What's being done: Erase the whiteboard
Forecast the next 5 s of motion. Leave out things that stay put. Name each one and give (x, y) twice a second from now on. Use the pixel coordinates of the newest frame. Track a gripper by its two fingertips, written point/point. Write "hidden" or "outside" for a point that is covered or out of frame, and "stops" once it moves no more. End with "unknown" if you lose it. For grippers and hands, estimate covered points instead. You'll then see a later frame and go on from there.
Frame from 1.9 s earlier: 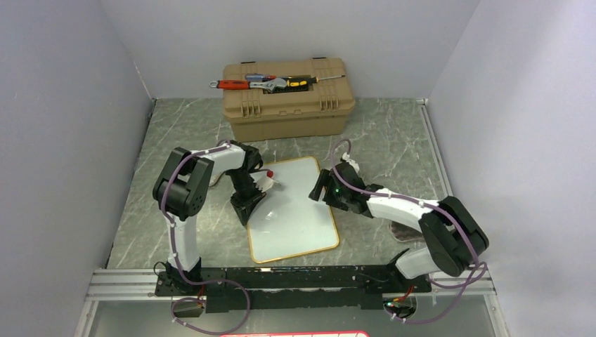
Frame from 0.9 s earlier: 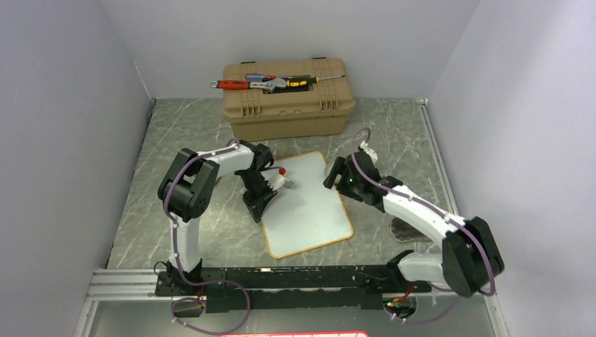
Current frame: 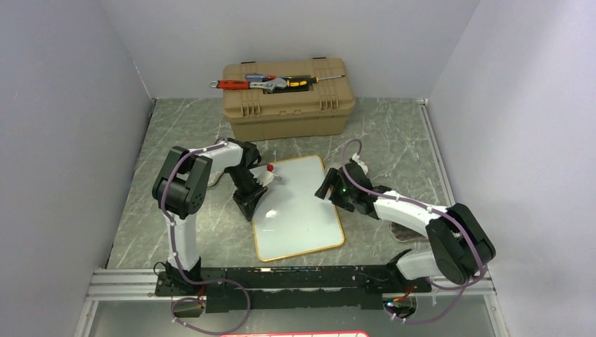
robot's left gripper: (251, 220)/(251, 220) (248, 226)/(248, 226) (247, 225)/(247, 225) (248, 223)/(248, 223) (248, 223)/(248, 223) (248, 223)/(248, 223) (250, 212)/(250, 212) (247, 197)/(247, 197) (255, 196)/(255, 196) (251, 196)/(251, 196) (247, 196)/(247, 196)
robot's right gripper: (316, 193)/(334, 201) (301, 183)/(315, 194) (316, 184)/(336, 192) (312, 191)/(332, 197) (314, 194)/(331, 203) (310, 194)/(325, 205) (308, 190)/(327, 198) (321, 194)/(344, 197) (316, 189)/(337, 194) (311, 191)/(332, 198) (306, 198)/(327, 206)

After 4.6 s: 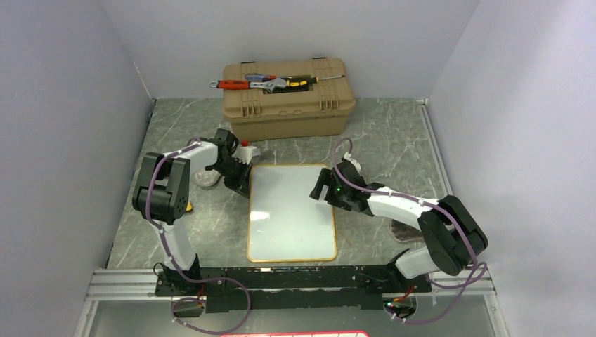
yellow-framed whiteboard: (292, 212) (288, 213) (285, 214) (286, 216) (292, 220) (307, 225) (337, 231) stops
light grey oval sponge: hidden hidden (345, 174) (351, 180) (355, 183) hidden hidden (374, 191) stops
dark oval sponge: (411, 229) (411, 229) (411, 229) (411, 229) (411, 229) (412, 230) (429, 237) (430, 237) stops
robot's left gripper: (250, 196)/(250, 196) (246, 196)/(246, 196) (246, 195)/(246, 195) (246, 196)/(246, 196) (259, 189)/(259, 189) (285, 190)/(285, 190) (276, 197)/(276, 197) (269, 200)/(269, 200) (262, 202)/(262, 202) (254, 210)/(254, 210) (257, 211)/(257, 211)
robot's right gripper: (310, 194)/(331, 202) (305, 199)/(326, 207) (304, 197)/(325, 205) (305, 191)/(326, 200) (313, 208)/(332, 219) (294, 174)/(308, 185) (320, 178)/(339, 191) (367, 202)/(389, 219) (368, 199)/(388, 216) (357, 196)/(374, 213) (375, 194)/(393, 213)

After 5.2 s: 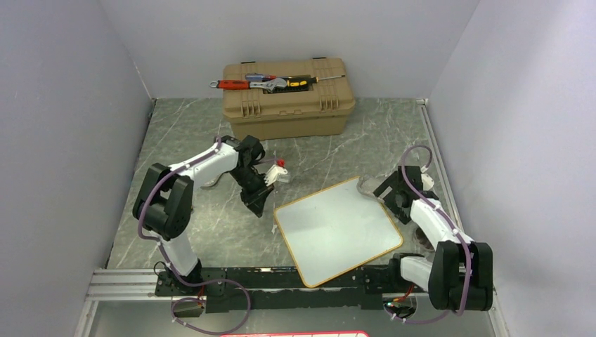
yellow-framed whiteboard: (337, 231) (315, 232) (296, 231) (288, 229) (284, 227) (277, 222) (270, 215) (274, 213) stops
robot's left gripper: (261, 215)/(261, 215) (258, 223)/(258, 224) (247, 229)/(247, 229) (244, 190)/(244, 190) (240, 185)/(240, 185) (238, 189)/(238, 189) (236, 192)/(236, 192) (238, 181)/(239, 183) (203, 156)/(223, 170) (212, 164)/(231, 177) (214, 163)/(233, 176)
robot's right gripper: (378, 195)/(397, 214) (351, 192)/(367, 209) (320, 190)/(338, 206) (333, 190)/(354, 205) (321, 236)/(344, 250) (318, 213)/(336, 231) (303, 170)/(322, 185) (344, 154)/(368, 166) (397, 183)/(416, 202) (436, 205)/(446, 231) (425, 226)/(434, 249)

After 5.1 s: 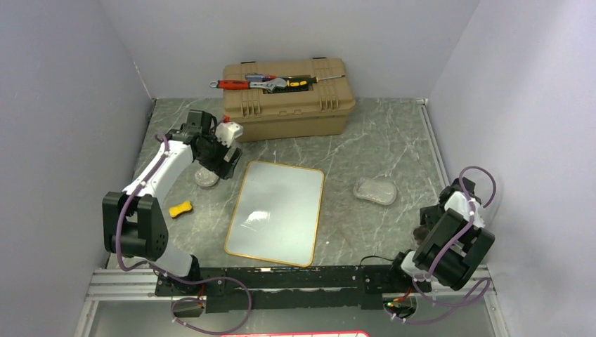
light grey oval sponge: (374, 191) (363, 184) (336, 169) stops
dark oval sponge: (431, 231) (391, 209) (356, 198) (350, 198) (350, 198) hidden (349, 198) stops
robot's left gripper: (213, 162)/(232, 175) (211, 160)/(231, 173) (211, 167)/(229, 180) (206, 188)/(220, 204) (209, 196)/(217, 212) (216, 197)/(223, 213) (220, 199)/(225, 215) (226, 200)/(229, 215) (227, 202)/(228, 217) (226, 203)/(227, 217) (242, 200)/(242, 213)
robot's right gripper: (423, 225)/(431, 248) (380, 207)/(386, 217) (343, 189)/(356, 207) (335, 186)/(353, 205) (352, 214)/(365, 225) (323, 208)/(343, 221) (304, 201)/(324, 214) (296, 196)/(315, 209) (297, 195)/(313, 207) (297, 191)/(312, 204) (279, 182)/(292, 197)

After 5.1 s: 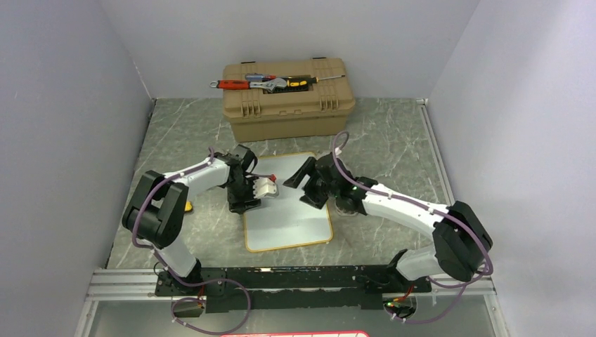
robot's left gripper: (242, 201)/(242, 213) (236, 198)/(237, 211) (236, 198)/(237, 211) (234, 199)/(235, 211) (234, 198)/(236, 210) (235, 200)/(237, 209) (235, 203)/(236, 209) (235, 204)/(236, 209) (240, 206)/(241, 211) (243, 204)/(244, 208) (238, 193)/(240, 198)
robot's right gripper: (286, 182)/(301, 196) (312, 185)/(333, 194) (299, 181)/(319, 190) (292, 179)/(308, 191) (297, 172)/(317, 183) (298, 186)/(321, 194) (299, 183)/(318, 196) (301, 184)/(319, 199) (279, 170)/(291, 186) (309, 167)/(329, 180) (315, 183)/(337, 190)

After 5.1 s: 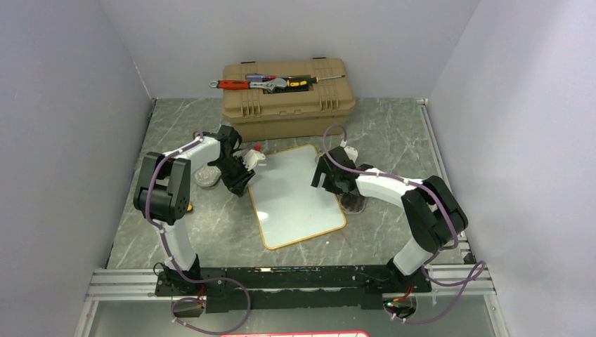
yellow-framed whiteboard: (293, 196) (288, 204) (283, 213) (286, 221) (290, 229) (286, 225) (282, 219) (285, 212) (287, 207) stops
robot's left gripper: (239, 191)/(242, 195) (240, 193)/(242, 198) (238, 224)/(238, 228) (240, 249)/(240, 252) (244, 224)/(245, 227) (236, 232)/(237, 234) (232, 247)/(232, 249) (240, 249)/(240, 251) (245, 227)/(245, 229) (237, 216)/(237, 218) (237, 217)/(237, 218)
robot's right gripper: (316, 183)/(338, 190) (301, 195)/(323, 200) (302, 218)/(323, 224) (312, 238)/(333, 246) (320, 258)/(340, 270) (304, 269)/(322, 283) (307, 252)/(321, 267) (303, 230)/(314, 243) (317, 207)/(334, 222) (312, 186)/(335, 193) (307, 190)/(331, 195)

